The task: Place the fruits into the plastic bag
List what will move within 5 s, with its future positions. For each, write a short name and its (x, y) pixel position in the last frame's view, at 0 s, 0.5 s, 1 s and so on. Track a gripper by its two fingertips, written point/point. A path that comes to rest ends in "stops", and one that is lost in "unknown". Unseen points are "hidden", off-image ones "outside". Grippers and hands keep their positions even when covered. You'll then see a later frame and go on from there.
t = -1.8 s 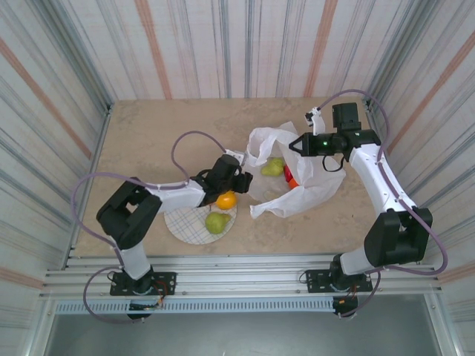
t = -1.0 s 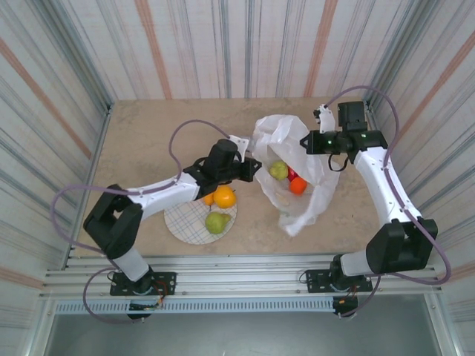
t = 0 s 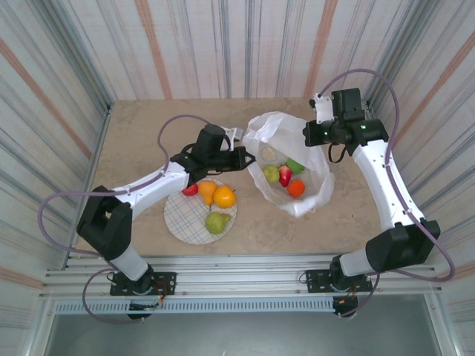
white plastic bag: (289, 162) (281, 168) (278, 168) (277, 171) (276, 173) (276, 173) (277, 173) (278, 173) (280, 170) stops
green pear: (217, 222) (217, 222) (217, 222) (217, 222) (217, 222) (216, 221) (227, 201) (250, 180) (264, 165) hidden hidden
green pear: (271, 174) (268, 174) (268, 174) (263, 177) (260, 180) (260, 181) (260, 181) hidden (260, 177) stops
robot's left gripper: (254, 159)/(254, 159) (230, 169)/(242, 168) (200, 190)/(222, 192) (204, 214)/(226, 219) (208, 220)/(227, 225) (210, 220)/(224, 225) (214, 201)/(226, 206) (250, 182)/(262, 188) (253, 160)/(267, 164) (257, 152)/(275, 156) (251, 155)/(273, 159)
robot's right gripper: (304, 133)/(304, 133) (291, 139)/(291, 139) (290, 138)/(290, 138) (289, 142)/(289, 142) (288, 142)/(288, 142) (288, 142)/(288, 142) (288, 142)/(288, 142) (286, 143)/(286, 143) (285, 144)/(285, 144) (284, 145)/(284, 145) (289, 143)/(289, 143)

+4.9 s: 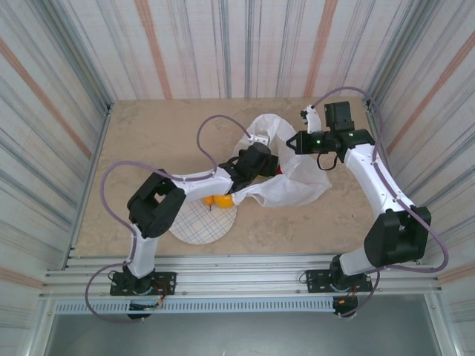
white plastic bag: (282, 167) (282, 168) (283, 169) (283, 169) (287, 162) (287, 159) (281, 162) (276, 165) (271, 168) stops
green pear: hidden hidden (255, 158) (255, 159) (262, 161) (268, 162) hidden hidden hidden hidden hidden
green pear: (262, 174) (265, 170) (268, 166) (269, 166) (274, 171) (275, 171) (269, 164) stops
red strawberry-like fruit: (278, 171) (280, 170) (281, 170) (281, 170) (285, 177) (285, 185) (281, 187) hidden hidden hidden hidden
robot's left gripper: (252, 154)/(274, 158) (245, 161)/(266, 166) (221, 165)/(240, 167) (226, 169)/(238, 170) (243, 161)/(243, 161) (260, 157)/(260, 157) (238, 153)/(238, 153) (206, 166)/(224, 167) (168, 180)/(190, 175) (175, 183)/(196, 179) (179, 184)/(197, 180)
robot's right gripper: (287, 144)/(287, 144) (292, 142)/(292, 142) (292, 143)/(292, 143) (293, 142)/(293, 142) (298, 138)/(298, 138) (309, 133)/(310, 133) (303, 133)/(303, 133) (294, 134)/(294, 134) stops

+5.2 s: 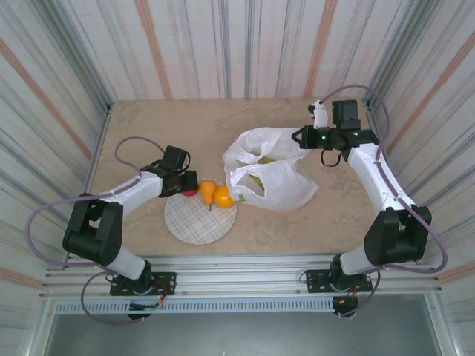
red apple: (190, 188) hidden (194, 171) (238, 173) (269, 170) hidden (266, 196) stops
robot's left gripper: (179, 186)/(196, 183) (177, 188)/(191, 186) (183, 172)/(197, 171) (233, 171)/(246, 174) (266, 170)/(277, 176) (268, 171)/(282, 180) (265, 168)/(280, 178) (235, 171)/(251, 180) (191, 172)/(212, 174) (184, 187)/(209, 186) (192, 186)/(214, 185)

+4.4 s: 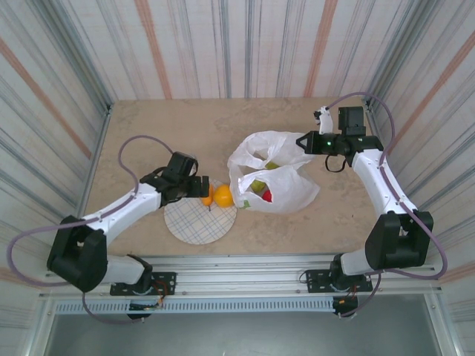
orange-yellow pear: (205, 193) (204, 193) (203, 194) (202, 194) (204, 187) (207, 178) (209, 170) (241, 174) (260, 169) (273, 163) hidden
robot's left gripper: (183, 186)/(208, 186) (191, 185)/(214, 185) (190, 189)/(210, 188) (192, 191)/(208, 191) (191, 191)/(207, 191) (179, 182)/(195, 180) (200, 166)/(216, 167) (238, 170)/(253, 176) (256, 172)/(270, 182) (261, 157)/(276, 164) (256, 159)/(276, 167)

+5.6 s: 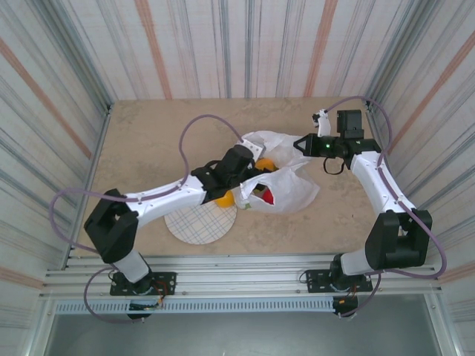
large orange: (224, 197) (224, 197) (224, 197) (224, 197) (224, 197) (224, 193) (223, 186) (222, 178) (229, 173) (247, 171) (265, 168)
robot's left gripper: (249, 162)/(270, 172) (226, 168)/(244, 178) (193, 169)/(217, 177) (193, 185)/(216, 193) (205, 193)/(225, 208) (210, 191)/(230, 207) (216, 188)/(231, 199) (198, 175)/(216, 182) (226, 170)/(242, 182) (254, 178)/(267, 193) (257, 162)/(272, 175)

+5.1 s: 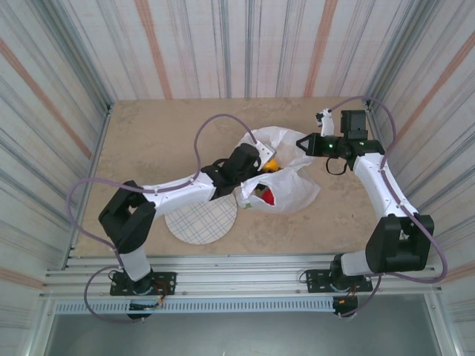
white plastic bag: (277, 171) (277, 170) (277, 170) (276, 171) (275, 172) (273, 172) (271, 173) (271, 173) (270, 167) (279, 153) (276, 158)
green pear: (260, 188) hidden hidden hidden hidden hidden (254, 184) (254, 184) (255, 178) (259, 164) hidden
orange-yellow pear: hidden hidden (260, 169) (258, 168) (256, 167) (254, 167) (252, 167) (252, 167) (250, 163) (258, 153) hidden
large orange: (267, 168) (265, 171) (273, 168) (275, 167) (274, 167) (273, 166) (272, 166) (270, 166) (263, 169) (278, 166) (270, 162)
green pear: hidden (275, 162) (274, 160) (271, 159) (272, 160) (272, 161) (273, 162) hidden (264, 160) (273, 159) hidden
robot's left gripper: (257, 160)/(273, 173) (254, 165)/(269, 178) (251, 162)/(270, 177) (246, 167)/(264, 183) (220, 167)/(239, 180) (208, 177)/(227, 180) (223, 188)/(234, 188) (231, 189)/(231, 189) (237, 168)/(237, 168) (249, 142)/(249, 142) (252, 148)/(253, 148)
robot's right gripper: (297, 144)/(297, 144) (296, 135)/(296, 135) (295, 134)/(295, 134) (297, 135)/(297, 135) (296, 136)/(296, 136) (296, 136)/(296, 136) (295, 139)/(295, 139) (295, 140)/(295, 140) (298, 139)/(298, 139) (313, 125)/(313, 125) (308, 137)/(308, 137)

